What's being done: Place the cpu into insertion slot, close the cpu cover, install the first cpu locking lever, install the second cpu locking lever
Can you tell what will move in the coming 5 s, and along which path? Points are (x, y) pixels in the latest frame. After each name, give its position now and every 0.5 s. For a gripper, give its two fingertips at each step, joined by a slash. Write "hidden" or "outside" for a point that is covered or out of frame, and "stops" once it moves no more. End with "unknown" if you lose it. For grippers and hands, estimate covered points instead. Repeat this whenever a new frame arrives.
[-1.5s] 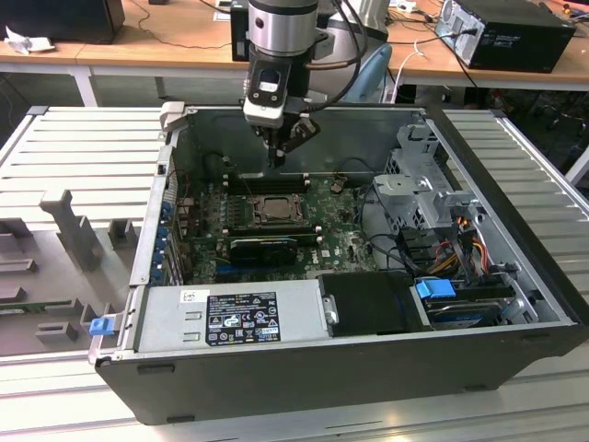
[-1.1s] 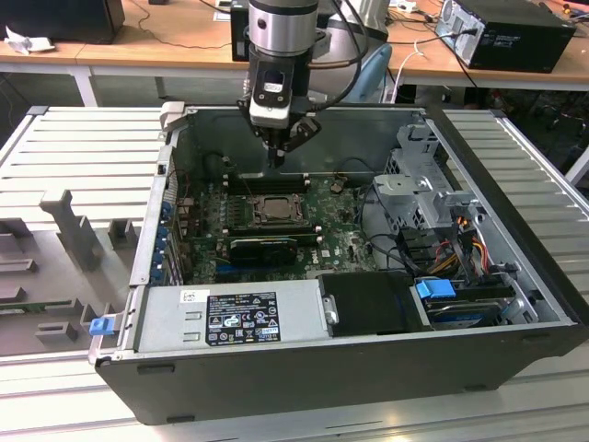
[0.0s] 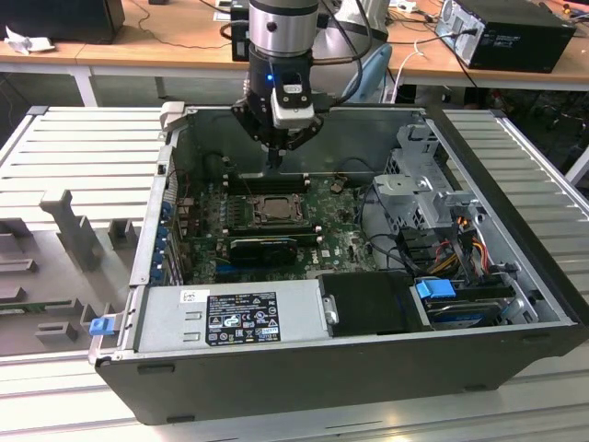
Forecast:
gripper: (275, 168)/(274, 168) (275, 168)/(274, 168) (274, 168)/(274, 168) (274, 168)/(274, 168) (274, 169)/(273, 169) (271, 170)/(271, 170) (266, 173)/(266, 173) (258, 176)/(258, 176) (247, 179)/(247, 179) (239, 181)/(238, 181) (235, 182)/(235, 182)

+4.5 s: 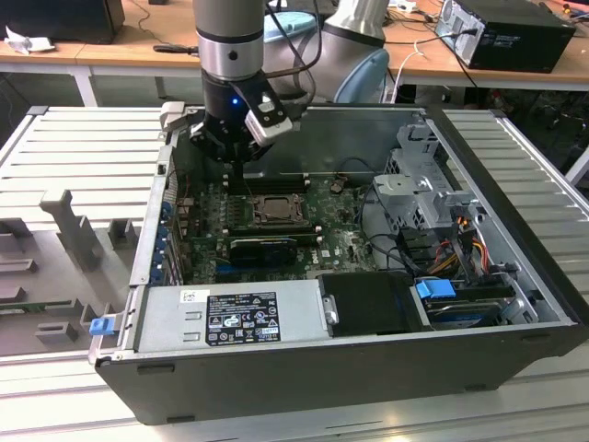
metal CPU locking lever: (246, 183) (246, 183) (246, 183) (246, 183) (246, 183) (246, 183) (247, 183) (247, 182) (248, 182) (250, 182) (258, 183)

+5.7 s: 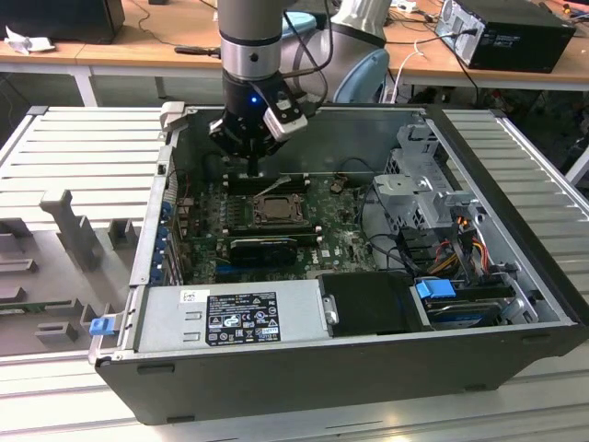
gripper: (254, 175)/(253, 175) (261, 176)/(260, 176) (266, 176)/(266, 176) (268, 175)/(268, 175) (268, 180)/(268, 180) (270, 183)/(269, 183) (274, 182)/(274, 182) (279, 183)/(279, 183) (282, 186)/(281, 186) stops

